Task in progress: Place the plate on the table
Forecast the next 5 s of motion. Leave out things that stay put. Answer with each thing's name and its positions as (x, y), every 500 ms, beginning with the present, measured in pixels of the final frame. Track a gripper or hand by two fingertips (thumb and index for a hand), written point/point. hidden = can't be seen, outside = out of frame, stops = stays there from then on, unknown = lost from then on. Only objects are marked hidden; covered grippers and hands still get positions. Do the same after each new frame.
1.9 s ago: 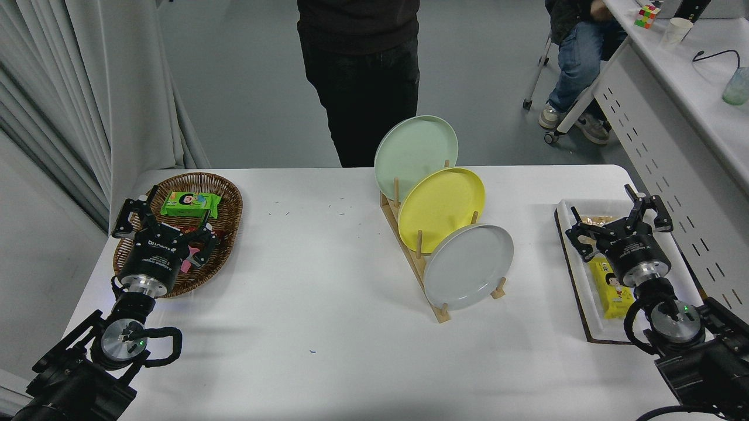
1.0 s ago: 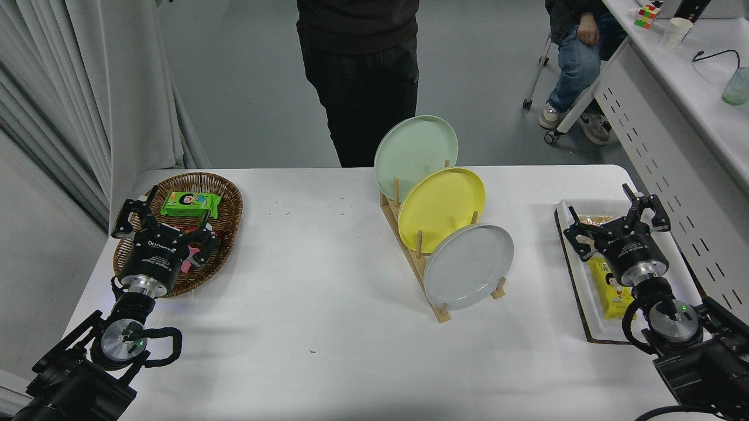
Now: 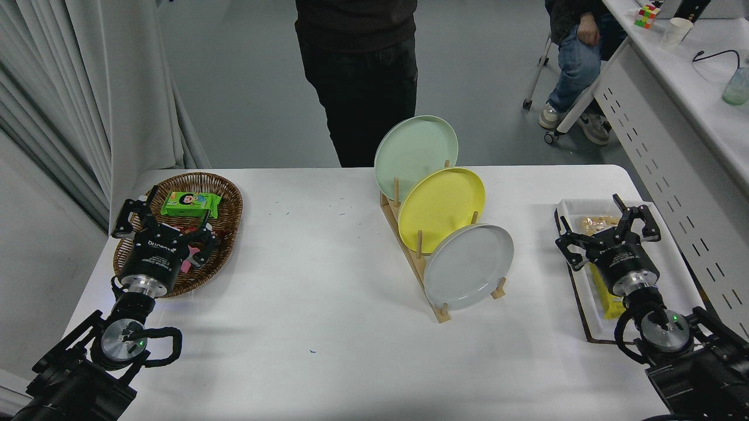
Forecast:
robot's right gripper: (616, 196)/(567, 215) (612, 194)/(564, 214) (593, 180)/(551, 209) (579, 177)/(547, 215) (579, 176)/(549, 216) (575, 171)/(549, 214) (558, 182)/(541, 230) (542, 184)/(529, 234) (533, 190)/(521, 240) (506, 196)/(497, 247) (487, 190)/(484, 243)

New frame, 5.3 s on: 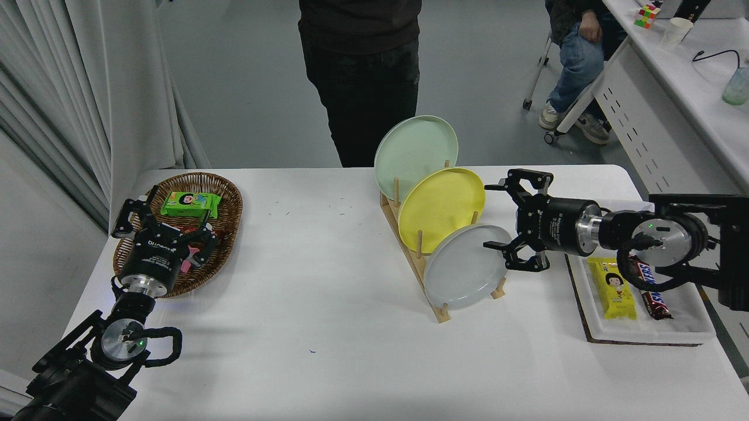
robot's right gripper: (487, 187)/(484, 239) (489, 186)/(488, 237) (470, 197)/(473, 248) (463, 205)/(469, 256) (459, 195)/(465, 246) (461, 193)/(466, 243) (460, 190)/(466, 241) (460, 188)/(465, 239) (457, 188)/(463, 239) (464, 202)/(472, 245) (473, 197)/(480, 235)

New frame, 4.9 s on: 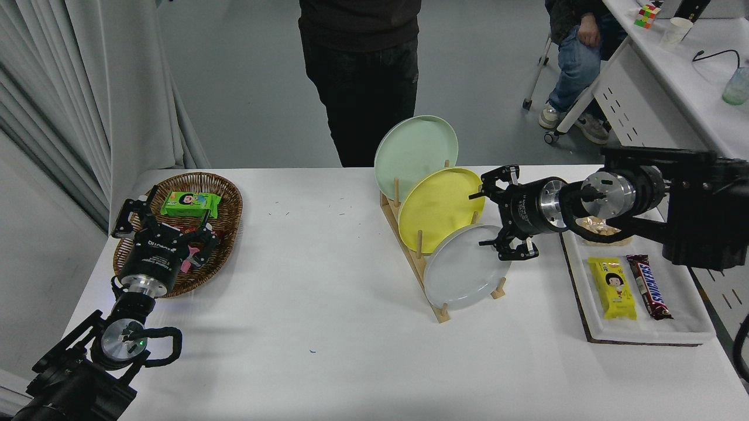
standing person's left hand: outside outside outside outside outside (413, 115)/(408, 119) outside outside outside (421, 121)/(415, 126) (397, 72)/(391, 77)
robot's right gripper: (473, 197)/(480, 237) (471, 206)/(478, 239) (467, 212)/(474, 240) (462, 214)/(467, 238) (462, 217)/(466, 237) (464, 217)/(468, 233) (465, 218)/(468, 231) stops

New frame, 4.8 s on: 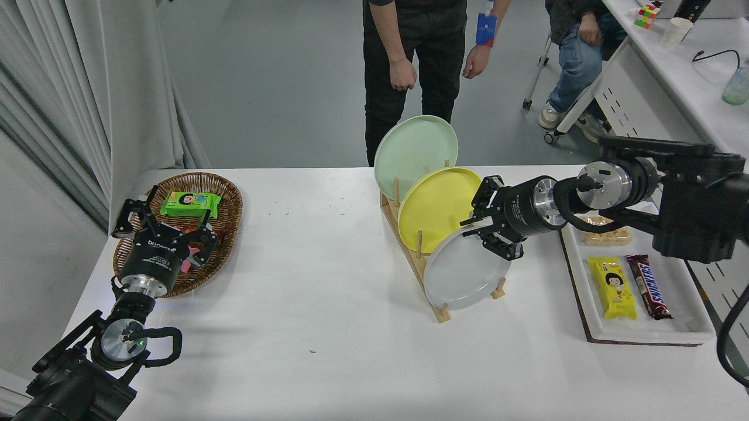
grey plate: (468, 267) (468, 267) (468, 267) (467, 268) (467, 269) (467, 269) (469, 267) (468, 266) (464, 265) (465, 261) (464, 250)
standing person's left hand: (414, 84)/(408, 89) (374, 56)/(369, 62) outside outside outside outside outside outside outside outside outside
standing person's right hand: (465, 72)/(469, 77) (485, 35)/(488, 41) outside outside outside outside outside outside outside outside outside
robot's right gripper: (463, 221)/(465, 230) (462, 223)/(463, 231) (462, 223)/(464, 229) (463, 224)/(464, 228) (462, 223)/(463, 227) (462, 222)/(463, 225) (464, 220)/(464, 220) (460, 215)/(460, 215) (455, 217)/(455, 217) (453, 214)/(453, 214) (454, 202)/(454, 202)

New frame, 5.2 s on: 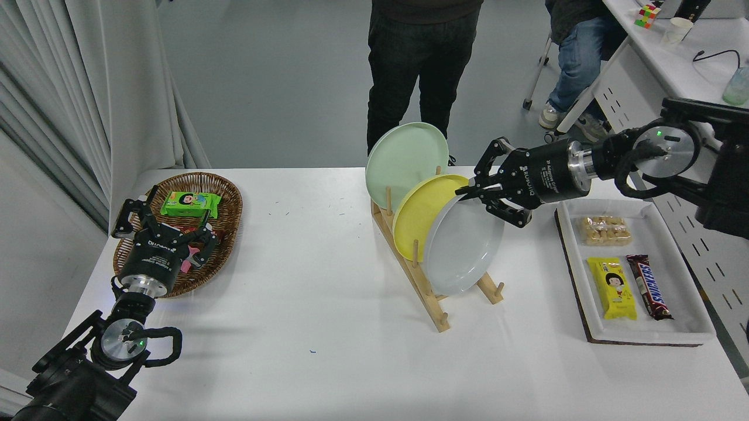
grey plate: (463, 243) (473, 222) (469, 176) (455, 131) (444, 113) (419, 132) (381, 177) (354, 236) (347, 270) (358, 280) (364, 305)
robot's right gripper: (455, 193)/(455, 193) (469, 168)/(469, 168) (469, 115)/(469, 115) (463, 63)/(463, 63) (458, 32)/(458, 32) (423, 58)/(423, 58) (376, 106)/(376, 106) (351, 173)/(351, 173) (342, 214)/(342, 214) (366, 226)/(366, 226) (370, 251)/(370, 251)

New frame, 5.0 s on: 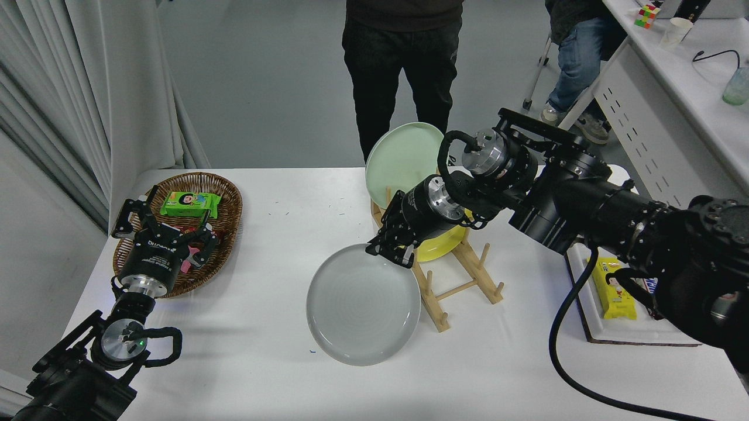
grey plate: (364, 304) (367, 317) (370, 333) (379, 349) (382, 351) (382, 347) (382, 345) (382, 345) (382, 346) (383, 346) (387, 348)
robot's right gripper: (369, 250)/(369, 250) (373, 261)/(373, 261) (377, 276)/(377, 276) (382, 291)/(382, 291) (384, 295)/(384, 295) (386, 292)/(386, 292) (388, 291)/(388, 291) (387, 292)/(387, 292) (387, 292)/(387, 292) (388, 291)/(388, 294) (395, 253)/(392, 298)

